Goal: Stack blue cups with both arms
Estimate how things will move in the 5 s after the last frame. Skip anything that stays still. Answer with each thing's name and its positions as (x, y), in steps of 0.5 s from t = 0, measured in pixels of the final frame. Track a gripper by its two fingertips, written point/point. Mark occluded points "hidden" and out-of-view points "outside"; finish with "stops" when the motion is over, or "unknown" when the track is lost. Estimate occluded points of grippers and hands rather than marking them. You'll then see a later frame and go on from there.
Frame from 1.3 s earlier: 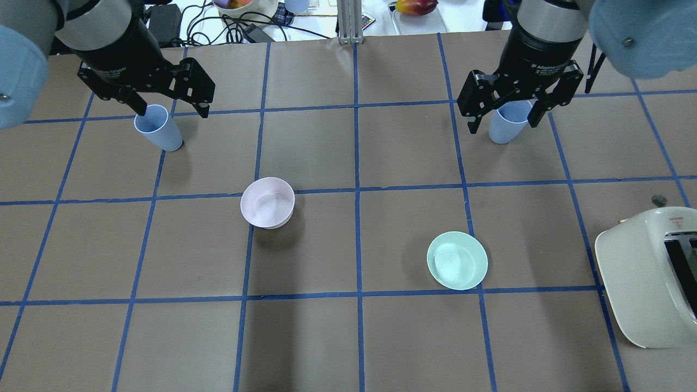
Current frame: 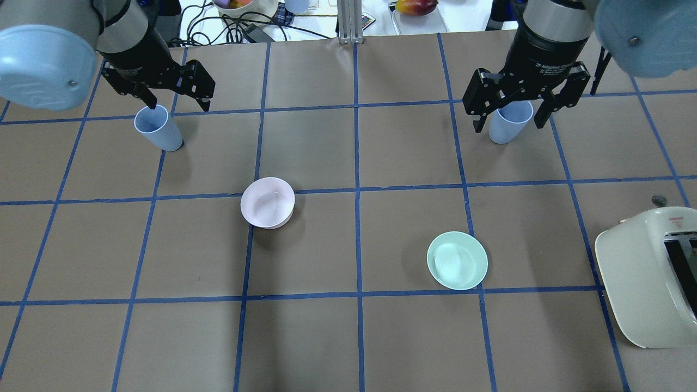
blue cup: (159, 128) (159, 128) (164, 126) (180, 119) (251, 123) (343, 140) (359, 155) stops
blue cup: (510, 119) (510, 119) (510, 119) (510, 119) (510, 119) (510, 119) (513, 116) (498, 98) (455, 101) (403, 116) (357, 130)
robot's left gripper: (156, 105)/(205, 107) (156, 103)/(195, 106) (155, 121)/(187, 124) (178, 119)/(180, 119) (260, 97)/(262, 97) (357, 129)/(359, 129) (361, 149)/(373, 148) (323, 120)/(369, 113) (237, 153)/(297, 148) (153, 134)/(212, 135) (128, 123)/(187, 124)
robot's right gripper: (478, 129)/(534, 125) (500, 110)/(554, 111) (516, 88)/(562, 91) (515, 98)/(555, 100) (512, 111)/(550, 113) (515, 116)/(541, 118) (528, 118)/(530, 118) (523, 100)/(525, 100) (456, 95)/(458, 95) (391, 120)/(393, 121) (376, 134)/(379, 135)

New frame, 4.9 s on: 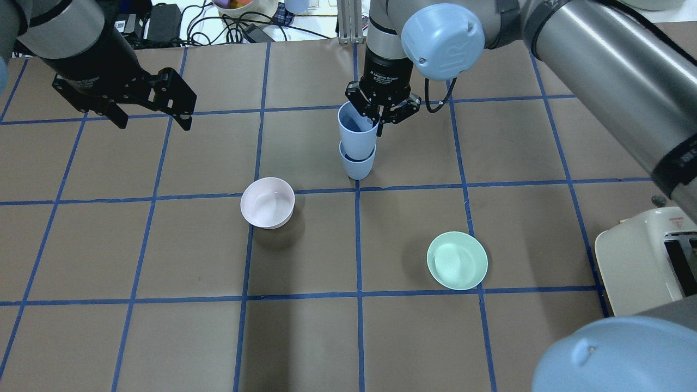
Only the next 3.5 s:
robot's right gripper: (377, 132)/(379, 133) (375, 142)/(377, 143) (372, 144)/(379, 145) (359, 125)/(400, 135) (407, 100)/(455, 101) (472, 99)/(524, 95) (492, 125)/(547, 120) (492, 123)/(548, 118)

